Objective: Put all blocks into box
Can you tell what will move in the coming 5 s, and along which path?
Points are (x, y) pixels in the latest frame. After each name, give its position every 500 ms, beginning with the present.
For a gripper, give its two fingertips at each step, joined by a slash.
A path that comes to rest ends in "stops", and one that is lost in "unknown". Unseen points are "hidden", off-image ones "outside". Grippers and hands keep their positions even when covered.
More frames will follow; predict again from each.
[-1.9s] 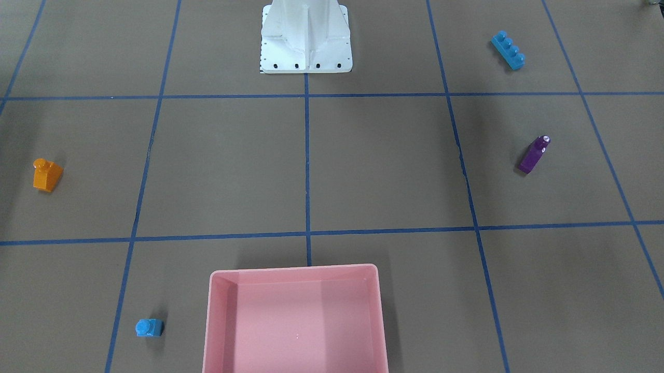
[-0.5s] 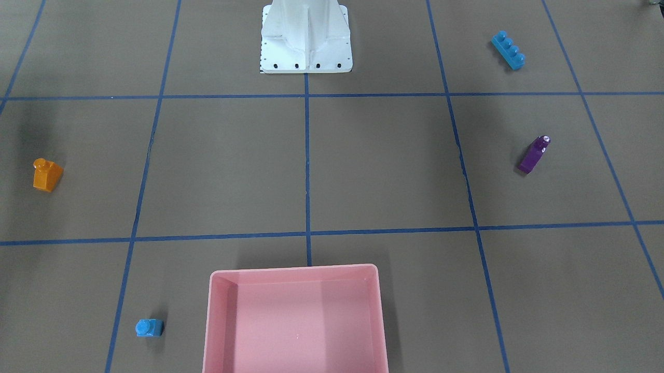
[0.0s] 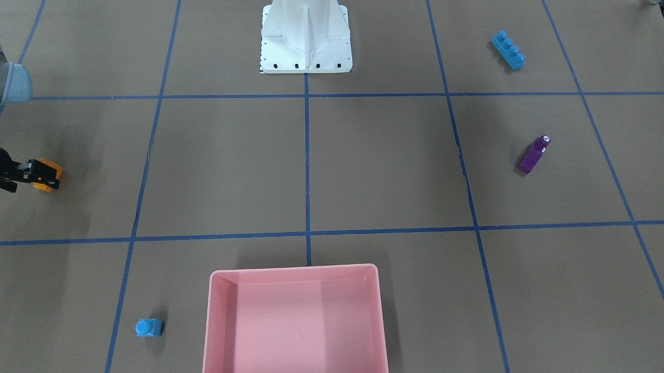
orange block: (47, 175) (47, 175) (42, 176) (28, 178) (15, 180) (9, 192) (8, 210) (67, 231) (128, 253) (191, 280) (231, 299)
purple block: (533, 154) (533, 154) (533, 154) (533, 154) (533, 154) (533, 154) (533, 154) (533, 154) (532, 153) (527, 147) (518, 152)
robot's left gripper: outside outside outside outside/(650, 135) (615, 130)/(575, 125) (577, 135)/(539, 128) (560, 144)/(524, 136) (557, 157)/(522, 147) (543, 158)/(521, 151) (532, 151)/(519, 147) (531, 133)/(517, 129)
robot's right gripper: (55, 185)/(16, 188) (59, 173)/(22, 174) (59, 171)/(31, 171) (56, 172)/(43, 172) (24, 173)/(10, 174) (3, 188)/outside (19, 208)/(1, 212) (97, 231)/(77, 237) (161, 246)/(140, 253) (210, 268)/(187, 275) (270, 310)/(249, 317)

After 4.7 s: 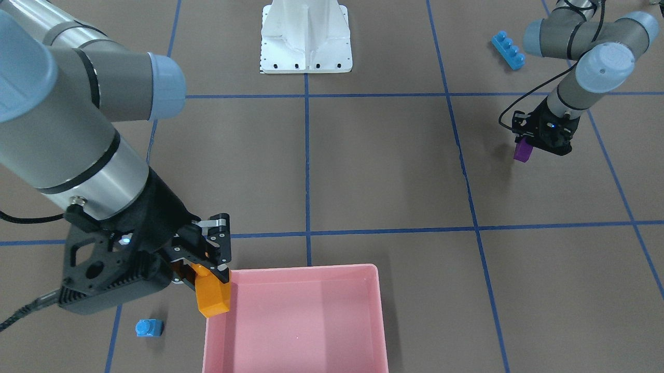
orange block: (211, 288) (240, 304) (269, 319) (282, 326) stops
purple block: (526, 145) (514, 155) (502, 164) (468, 197) (414, 251) (361, 304) (346, 316) (341, 317) (334, 321) (326, 331) (321, 337)
small blue block: (148, 327) (148, 327) (148, 327) (148, 327) (148, 327) (148, 327) (147, 328) (146, 328) (142, 335) (133, 356) (164, 364)
robot's left gripper: (530, 145)/(517, 141) (528, 133)/(514, 129) (503, 155)/(486, 152) (475, 190)/(456, 187) (413, 274)/(393, 275) (364, 302)/(343, 303) (340, 302)/(321, 303) (338, 302)/(319, 302) (341, 319)/(322, 322) (347, 315)/(301, 322) (377, 262)/(320, 269)
robot's right gripper: (227, 279)/(205, 286) (281, 320)/(261, 327) (281, 330)/(246, 340) (213, 325)/(154, 340) (132, 314)/(74, 332) (143, 309)/(91, 324) (163, 320)/(117, 332) (164, 319)/(125, 328) (151, 328)/(133, 332) (143, 354)/(123, 358) (196, 360)/(175, 364)

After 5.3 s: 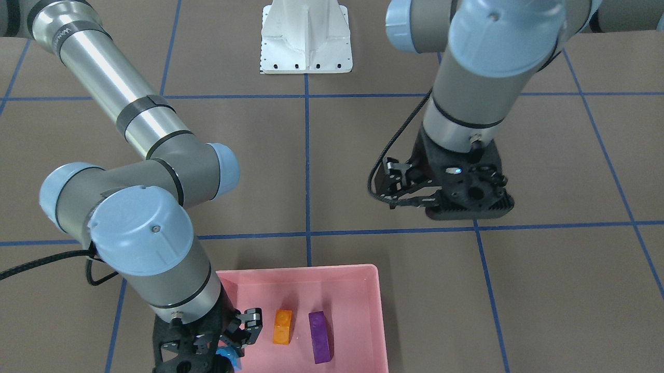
small blue block: (225, 358) (241, 357) (256, 355) (253, 354) stops
robot's left gripper: (444, 205)/(389, 207) (536, 133)/(486, 133) (584, 78)/(539, 83) (604, 67)/(568, 75) (582, 58)/(551, 67) (546, 60)/(518, 70) (534, 52)/(507, 61) (527, 46)/(500, 55) stops
robot's right gripper: (237, 350)/(217, 355) (268, 340)/(249, 345) (275, 338)/(249, 344) (286, 338)/(233, 348) (268, 323)/(210, 332) (217, 296)/(157, 305) (197, 273)/(137, 280) (194, 267)/(134, 272) (173, 239)/(114, 244) (133, 174)/(74, 175) (104, 151)/(46, 153)

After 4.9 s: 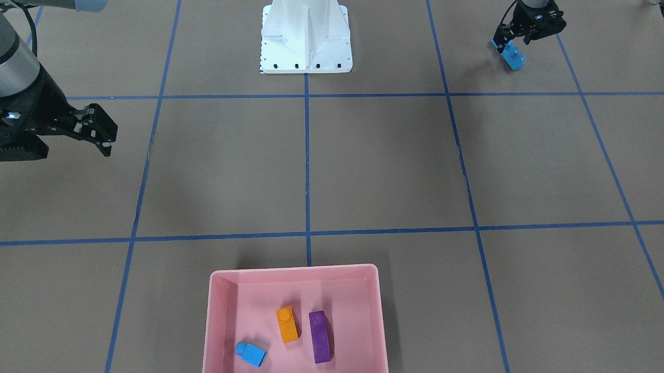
long blue block: (508, 50) (508, 52) (506, 46) (491, 39) (473, 33) (463, 42) (449, 58) (417, 88) (386, 117) (360, 140) (335, 162)
robot's left gripper: (524, 45)/(498, 53) (514, 49)/(504, 52) (510, 45)/(503, 48) (498, 32)/(490, 34) (477, 32)/(470, 34) (464, 46)/(457, 47) (450, 71)/(443, 72) (420, 92)/(411, 92) (384, 122)/(374, 123) (372, 129)/(361, 131) (356, 146)/(345, 148)
robot's right gripper: (108, 152)/(49, 154) (78, 145)/(20, 148) (45, 145)/outside (10, 145)/outside outside outside outside outside outside outside outside

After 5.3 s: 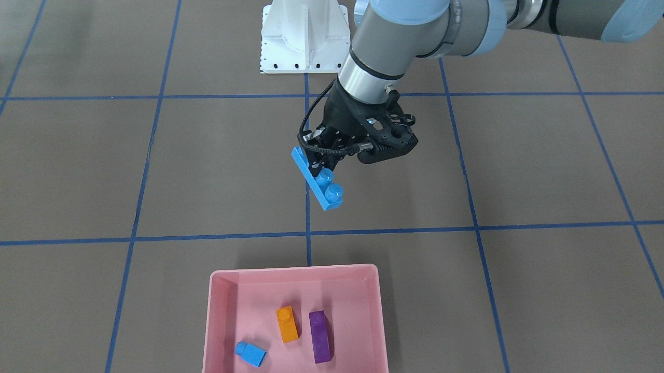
orange block: (287, 323) (287, 323) (287, 323) (277, 324) (271, 323) (266, 321) (265, 321) (264, 320) (264, 309) (264, 299) (264, 298)
long blue block: (317, 177) (302, 241) (288, 300) (296, 313) stops
green block: hidden hidden hidden hidden hidden (144, 247) (190, 286) (242, 331) (263, 350) (283, 369) (284, 370)
robot's left gripper: (327, 172)/(315, 175) (293, 241)/(280, 245) (298, 293)/(286, 298) (318, 301)/(292, 314) (391, 280)/(352, 303) (495, 240)/(455, 252) (577, 201)/(534, 204) (619, 168)/(574, 169) (636, 163)/(591, 165) outside/(624, 155) outside/(647, 135)
robot's right gripper: outside outside outside outside outside (128, 247)/(107, 249) (210, 302)/(190, 305) (255, 328)/(236, 332) (270, 324)/(224, 339) (152, 300)/(93, 320) outside

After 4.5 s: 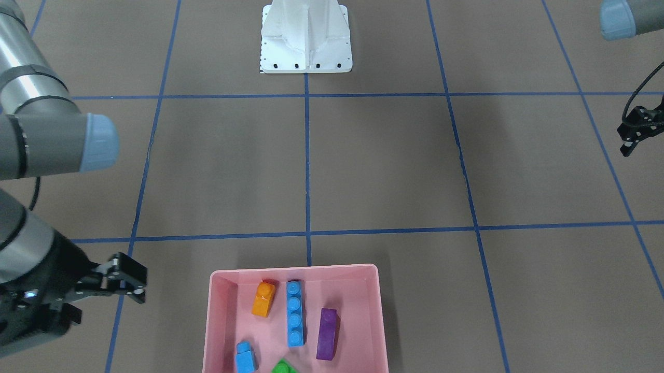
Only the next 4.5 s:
robot's left gripper: outside/(626, 154) outside/(647, 134) outside/(661, 115) outside outside outside stops
robot's right gripper: (145, 299)/(86, 318) outside outside outside outside outside outside stops

